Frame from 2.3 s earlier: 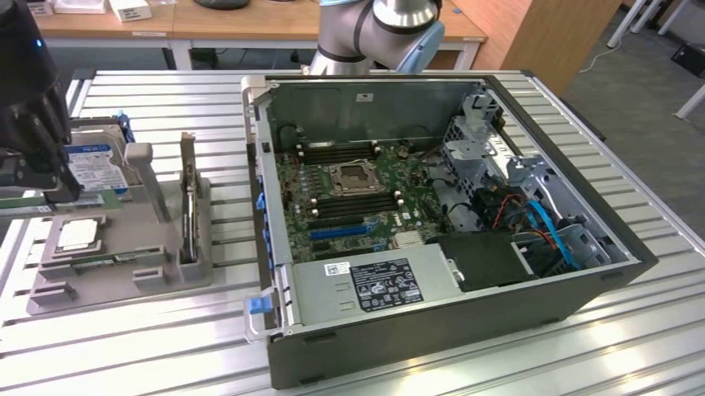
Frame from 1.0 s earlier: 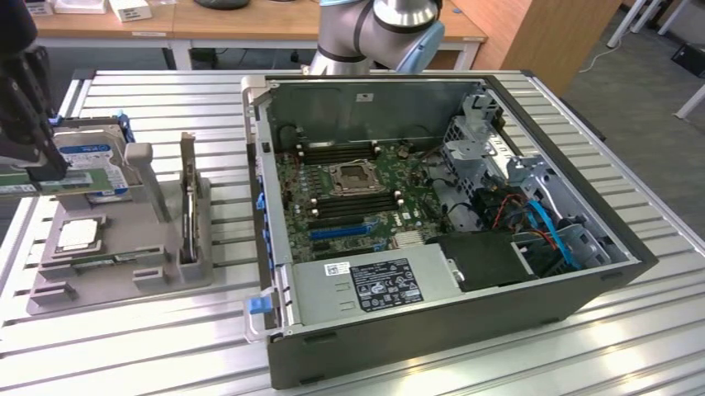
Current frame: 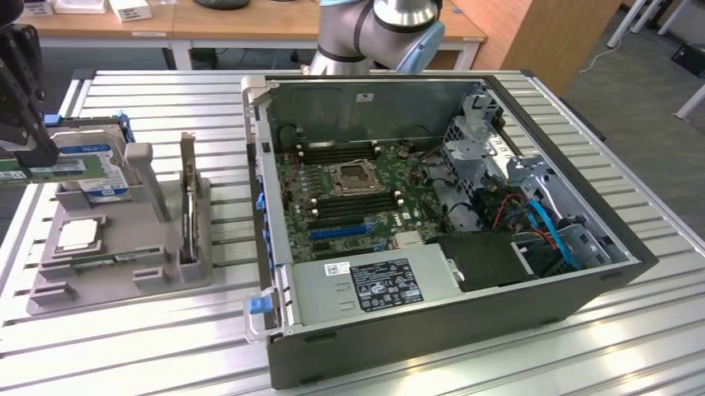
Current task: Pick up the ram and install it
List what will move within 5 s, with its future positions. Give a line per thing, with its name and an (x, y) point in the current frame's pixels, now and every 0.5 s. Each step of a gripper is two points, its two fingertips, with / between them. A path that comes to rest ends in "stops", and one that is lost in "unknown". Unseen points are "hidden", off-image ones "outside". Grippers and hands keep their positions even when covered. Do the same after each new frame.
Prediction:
green RAM stick: (20, 172) (20, 172) (26, 171) (40, 170) (54, 169) (68, 168) (88, 167) (108, 166) (131, 164) (154, 163) (176, 161)
black robot gripper: (37, 166)/(41, 161) (37, 166)/(41, 161) (44, 166)/(47, 160) (61, 165)/(64, 159) (79, 164)/(81, 158) (96, 163)/(98, 157) (116, 161)/(118, 156) (137, 160)/(139, 154) (159, 158)/(161, 153) (181, 156)/(183, 151) (204, 155)/(205, 149)

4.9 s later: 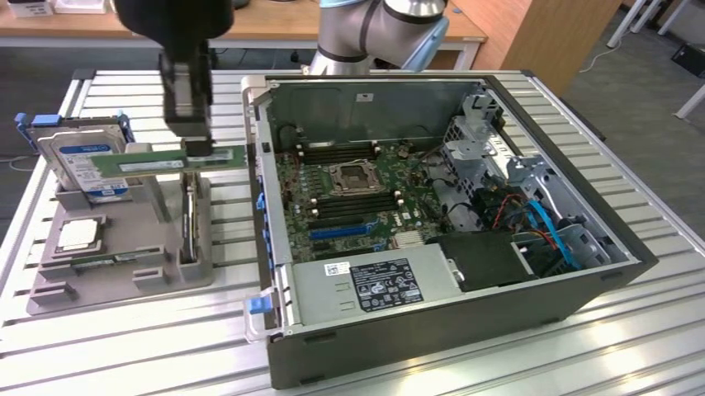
green RAM stick: (172, 162) (195, 160) (217, 159) (240, 157) (261, 156) (278, 155) (293, 154) (310, 153) (324, 151) (337, 151) (347, 150)
black robot gripper: (199, 155)/(201, 150) (222, 154)/(223, 148) (245, 153)/(246, 147) (268, 151)/(269, 146) (290, 150)/(290, 144) (307, 149)/(307, 143) (323, 147)/(323, 142) (339, 146)/(339, 141) (354, 146)/(354, 140) (367, 145)/(367, 140) (376, 144)/(376, 139)

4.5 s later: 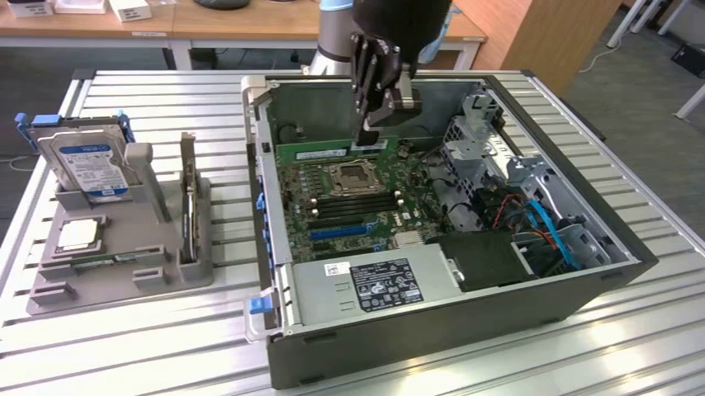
green RAM stick: (337, 151) (347, 150) (357, 149) (366, 148) (371, 148) (376, 147) (381, 146) (387, 145) (385, 143) (383, 140) (381, 136)
black robot gripper: (367, 145)/(367, 140) (376, 144)/(376, 139) (386, 144)/(386, 138) (394, 143)/(394, 137) (400, 142)/(399, 137) (405, 141)/(404, 136) (410, 140)/(409, 135) (415, 139)/(414, 134) (413, 136)/(412, 132) (410, 133)/(409, 129) (407, 129)/(406, 125)

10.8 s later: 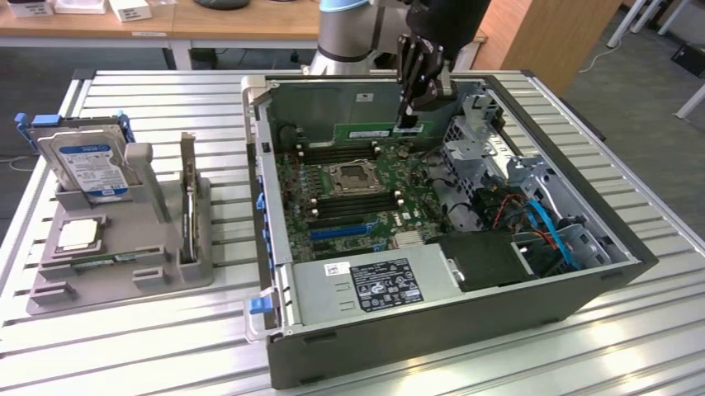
green RAM stick: (382, 132) (381, 137) (380, 141) (379, 146) (378, 151) (376, 157) (375, 162) (373, 167) (372, 170) (371, 174) (369, 178)
black robot gripper: (407, 128)/(405, 123) (405, 133)/(404, 128) (404, 137)/(402, 133) (402, 142)/(401, 138) (400, 147)/(399, 143) (398, 154)/(397, 149) (397, 158)/(395, 154) (395, 163)/(394, 158) (394, 167)/(392, 162) (392, 171)/(391, 167) (390, 175)/(389, 171)

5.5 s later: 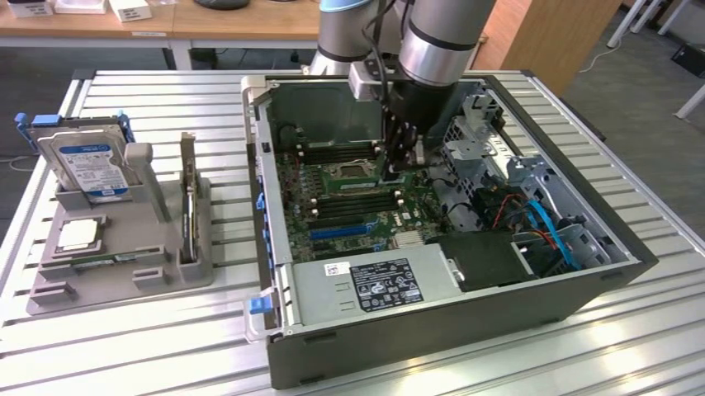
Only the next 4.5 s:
green RAM stick: (368, 181) (368, 183) (367, 185) (367, 186) (367, 188) (366, 190) (365, 192) (365, 194) stops
black robot gripper: (389, 179)/(388, 175) (388, 181)/(387, 176) (388, 182)/(387, 178) (387, 183)/(386, 179) (387, 185)/(386, 180) (386, 187)/(385, 182) (385, 189)/(384, 185) (385, 191)/(383, 187) stops

